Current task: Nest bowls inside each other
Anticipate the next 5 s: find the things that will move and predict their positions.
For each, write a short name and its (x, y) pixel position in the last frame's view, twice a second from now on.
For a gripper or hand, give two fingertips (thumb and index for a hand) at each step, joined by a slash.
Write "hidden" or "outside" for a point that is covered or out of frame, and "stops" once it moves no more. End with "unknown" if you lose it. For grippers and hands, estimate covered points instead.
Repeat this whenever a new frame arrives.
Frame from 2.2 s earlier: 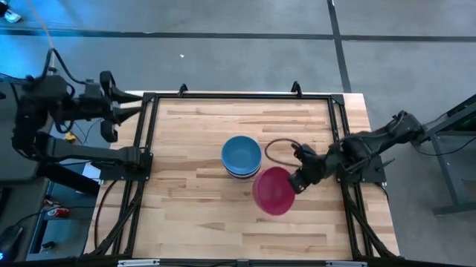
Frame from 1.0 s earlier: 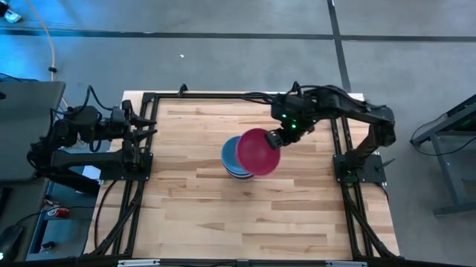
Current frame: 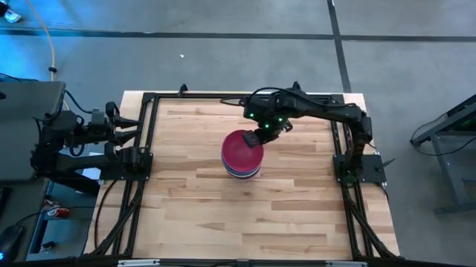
robot's left gripper: (142, 123)/(143, 130) (143, 123)/(143, 131) (143, 123)/(143, 131) (143, 124)/(143, 131) (138, 117)/(139, 124) (162, 116)/(162, 122) (163, 116)/(163, 122) (170, 123)/(170, 130) (170, 127)/(170, 134) (186, 141)/(187, 148) (189, 145)/(190, 152)
robot's right gripper: (260, 143)/(260, 143) (266, 147)/(266, 147) (262, 148)/(265, 147) (261, 147)/(265, 144) (252, 138)/(253, 132) (259, 138)/(258, 130) (263, 141)/(262, 131) (278, 137)/(276, 127) (285, 132)/(283, 121) stops

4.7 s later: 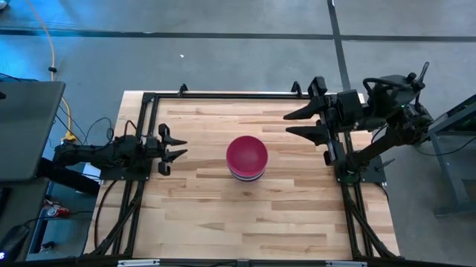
robot's left gripper: (188, 143)/(188, 150) (190, 149)/(190, 155) (190, 150)/(189, 157) stops
robot's right gripper: (285, 129)/(283, 119) (284, 134)/(282, 124) (287, 140)/(284, 131) (287, 145)/(284, 136) (327, 107)/(327, 99) (352, 92)/(354, 84) (410, 71)/(410, 62) (436, 109)/(433, 100) (409, 127)/(407, 119) (358, 133)/(357, 125) (323, 150)/(321, 143)

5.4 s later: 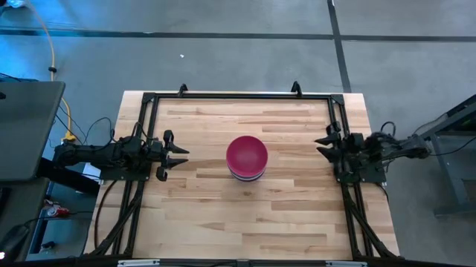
robot's right gripper: (315, 148)/(314, 142) (319, 146)/(319, 140) (318, 138)/(319, 132) (309, 147)/(308, 141) (301, 159)/(300, 153) (297, 160)/(296, 155) stops

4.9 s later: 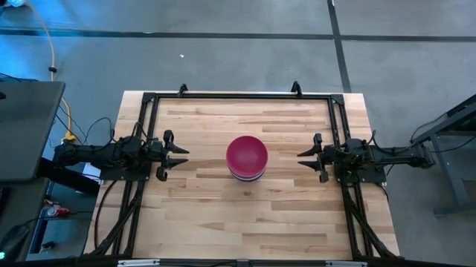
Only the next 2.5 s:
human hand: outside (7, 226)/(21, 229) (2, 238)/(17, 231) stops

